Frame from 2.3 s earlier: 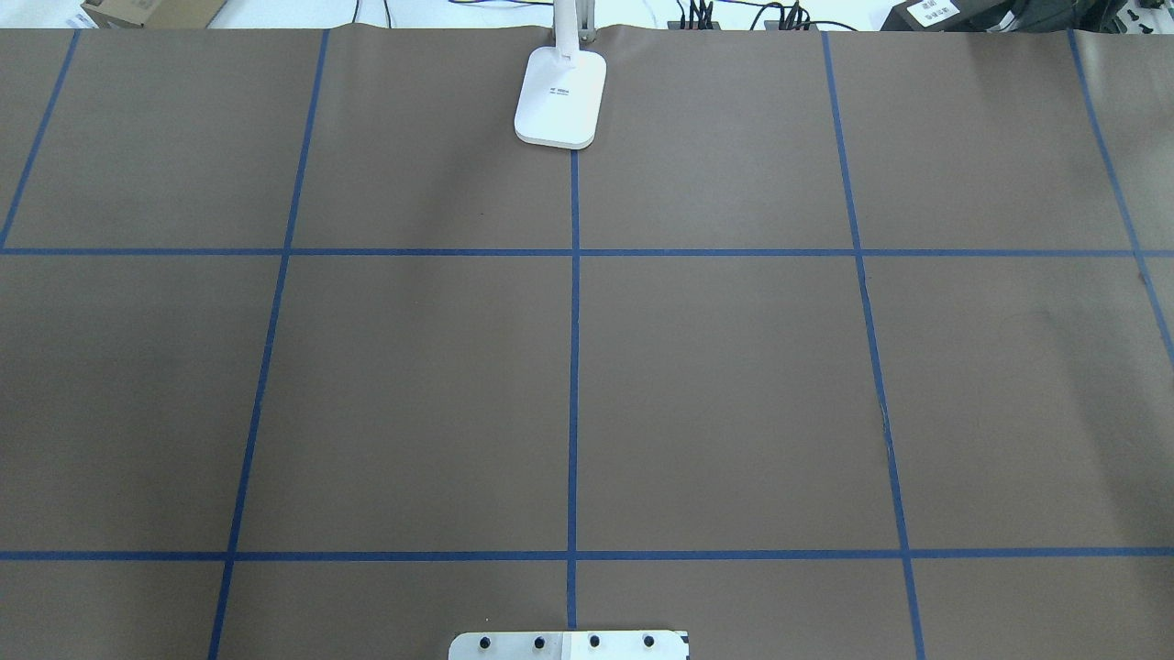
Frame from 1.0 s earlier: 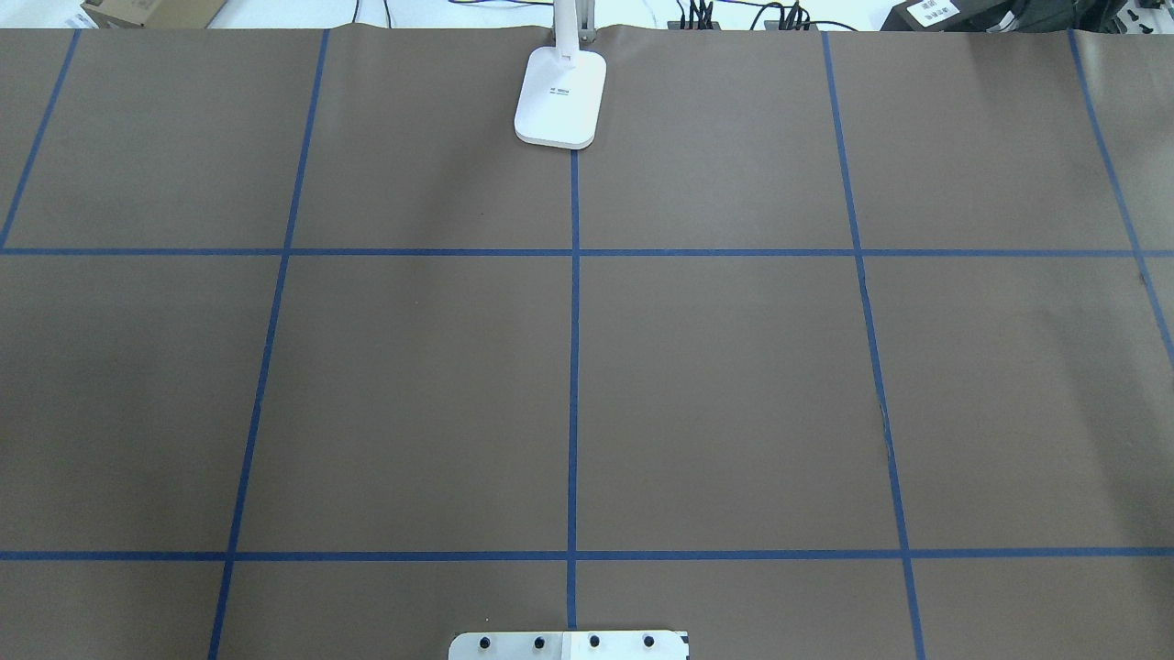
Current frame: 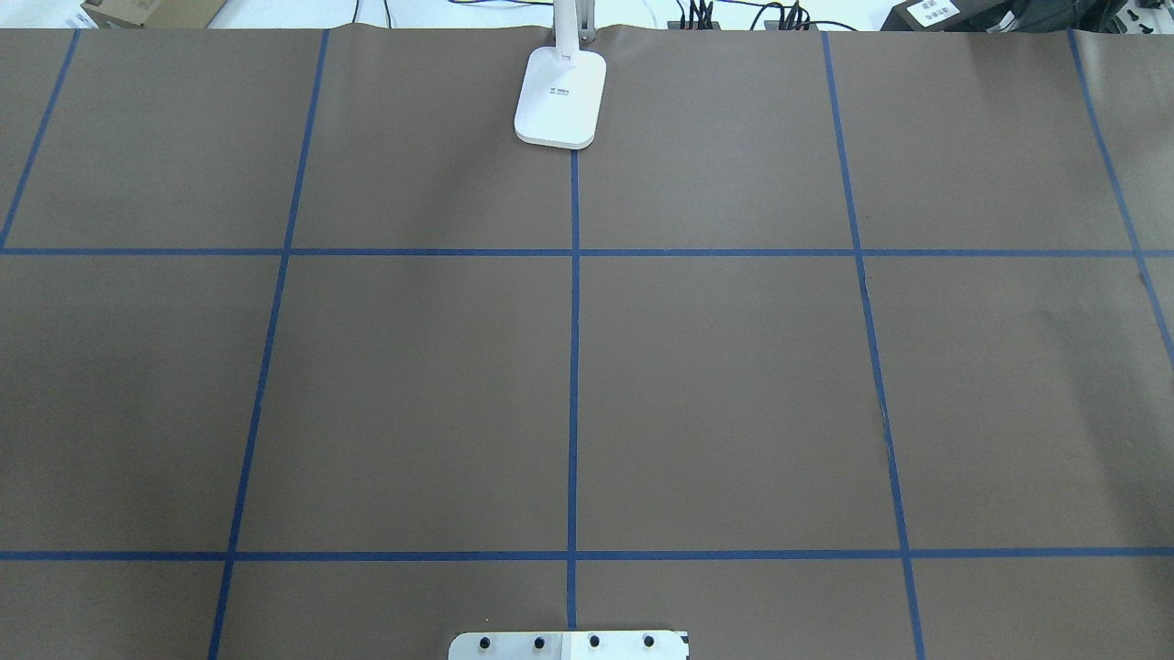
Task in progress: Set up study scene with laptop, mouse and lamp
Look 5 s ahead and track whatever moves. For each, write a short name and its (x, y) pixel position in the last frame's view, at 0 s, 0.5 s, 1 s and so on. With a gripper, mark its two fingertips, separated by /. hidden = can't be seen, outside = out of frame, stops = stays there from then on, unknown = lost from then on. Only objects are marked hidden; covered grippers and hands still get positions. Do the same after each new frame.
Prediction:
open grey laptop: hidden hidden hidden hidden hidden hidden hidden (307, 249) (369, 256) (412, 240) (423, 228)
robot's left gripper: outside outside outside outside outside outside (115, 121)/(117, 117) (250, 124)/(251, 120) (326, 140)/(327, 137) (377, 113)/(378, 110) (386, 103)/(387, 100)

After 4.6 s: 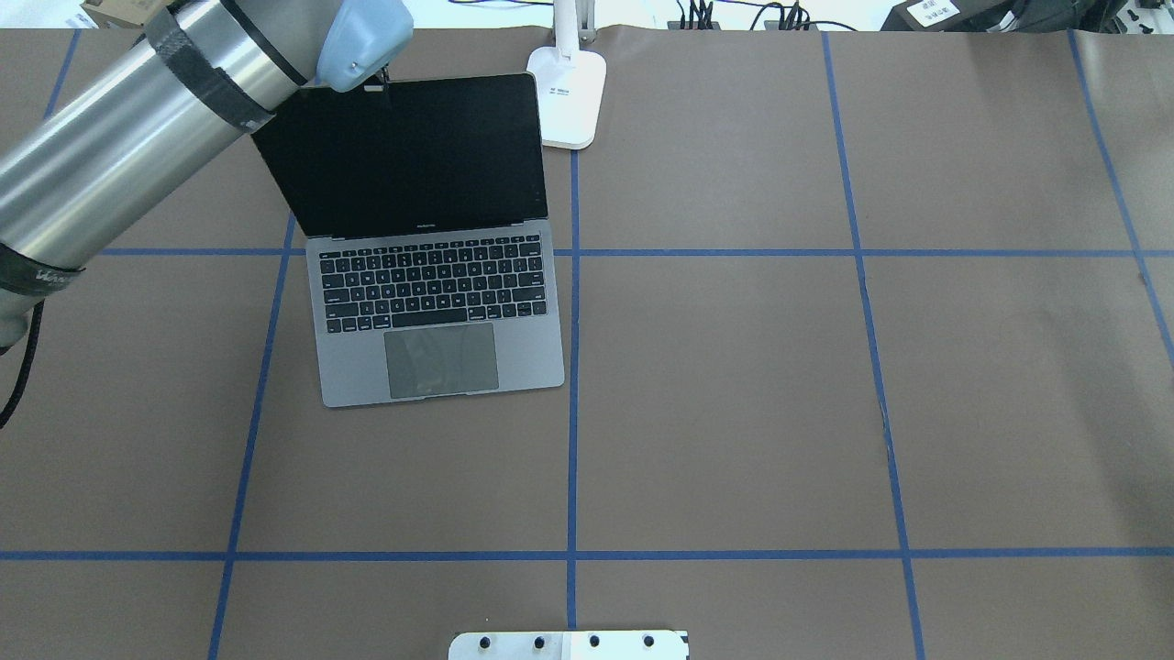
open grey laptop: (420, 233) (423, 226) (432, 228) (441, 230) stops
robot's left gripper: (382, 109)/(382, 105) (388, 103)/(389, 100) (400, 106)/(401, 103) (417, 111)/(418, 107) (422, 109)/(423, 106) (421, 110)/(422, 107) (424, 108)/(425, 104) (414, 123)/(425, 73) (379, 129)/(395, 68) (306, 149)/(332, 82) (232, 177)/(288, 112)

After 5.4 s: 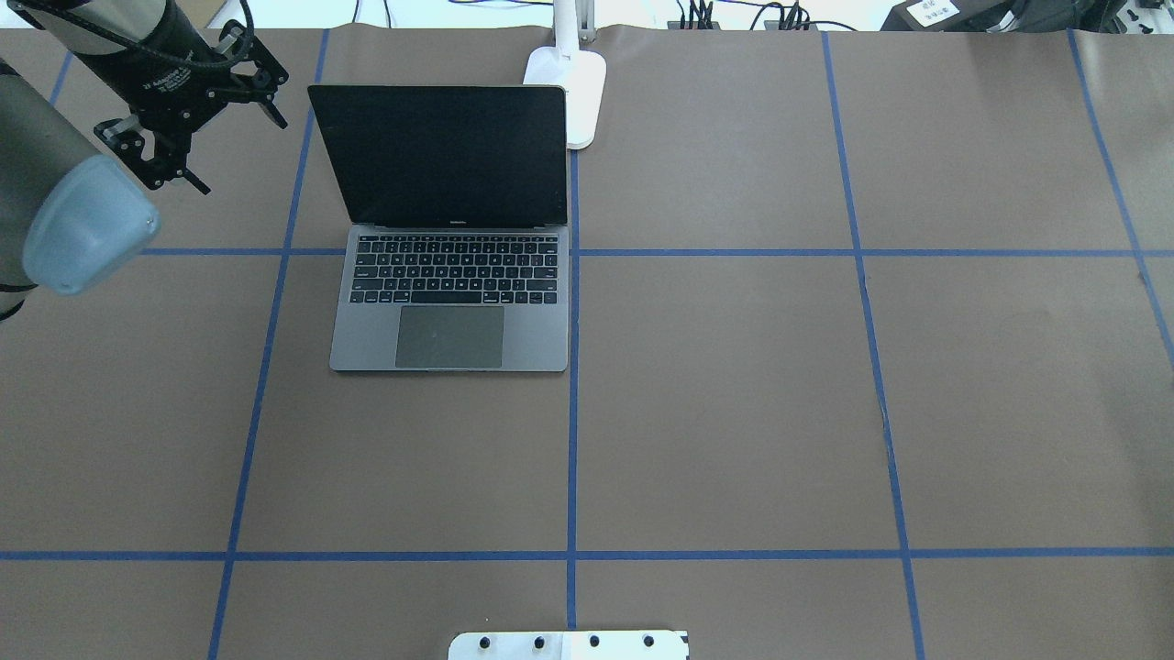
robot's left gripper: (207, 185)/(278, 126) (203, 174)/(280, 117) (212, 164)/(289, 108) (219, 162)/(295, 106) (228, 168)/(305, 112) (230, 165)/(308, 108) (230, 164)/(308, 107) (230, 163)/(308, 107) (231, 161)/(309, 105) (235, 165)/(313, 110) (239, 171)/(317, 116)

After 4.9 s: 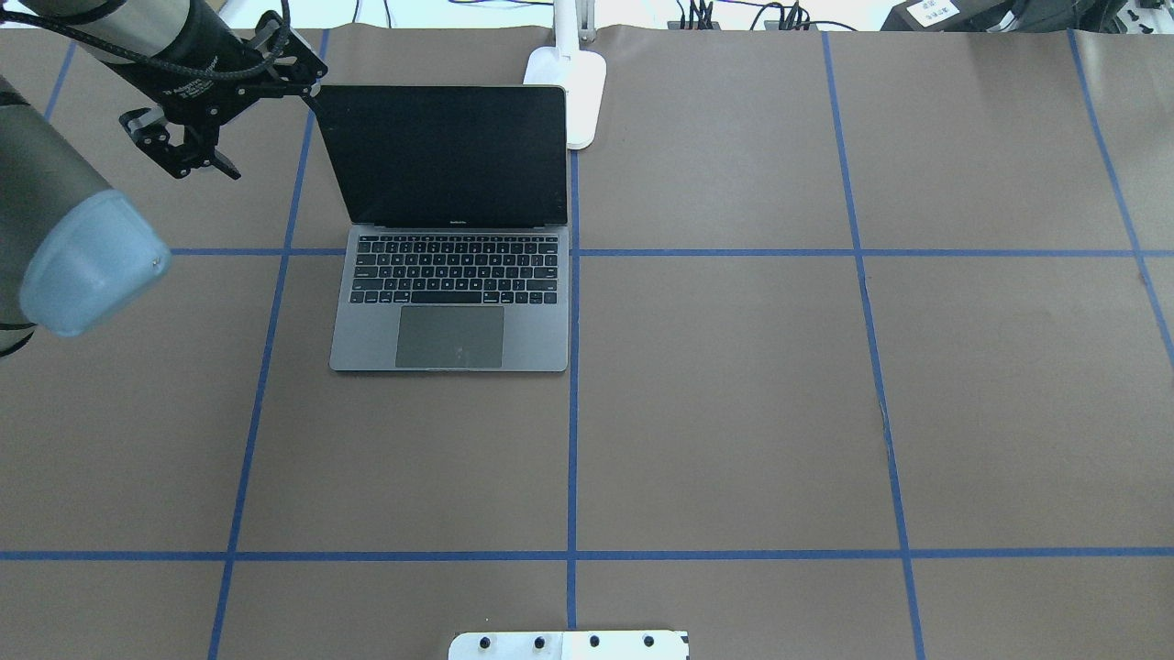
black mouse pad: hidden hidden (1172, 488) (1157, 474) (1089, 449) (999, 432) (907, 420) (827, 408) (791, 397) (755, 387) (720, 380)
robot's left gripper: (238, 169)/(316, 114) (248, 180)/(326, 127) (255, 193)/(333, 142) (258, 203)/(335, 154) (256, 209)/(333, 160) (250, 214)/(327, 166) (244, 219)/(320, 171) (239, 222)/(316, 175) stops
robot's right gripper: outside outside outside outside (1132, 404)/(1132, 404) (986, 401)/(987, 401) (893, 387)/(894, 387) (842, 362)/(842, 362) (785, 350)/(786, 350) (737, 334)/(738, 334) (687, 323)/(688, 323)

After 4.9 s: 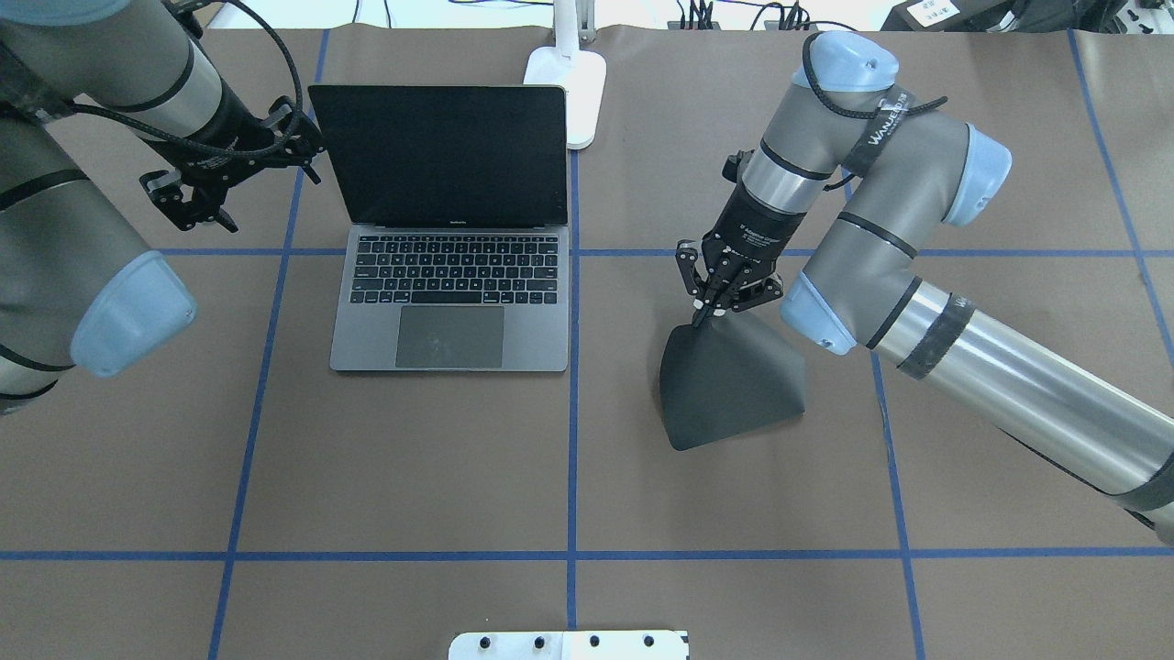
black mouse pad: (726, 381) (703, 376) (699, 370) (696, 367) (687, 360) stops
robot's right gripper: (697, 325)/(697, 325) (670, 318)/(670, 318) (662, 309)/(662, 310) (662, 307)/(663, 307) (652, 301)/(653, 302) (648, 298)/(649, 298) (651, 296)/(651, 296) (654, 296)/(654, 297) (657, 296)/(658, 297) (638, 265)/(686, 288) (634, 210)/(695, 239)

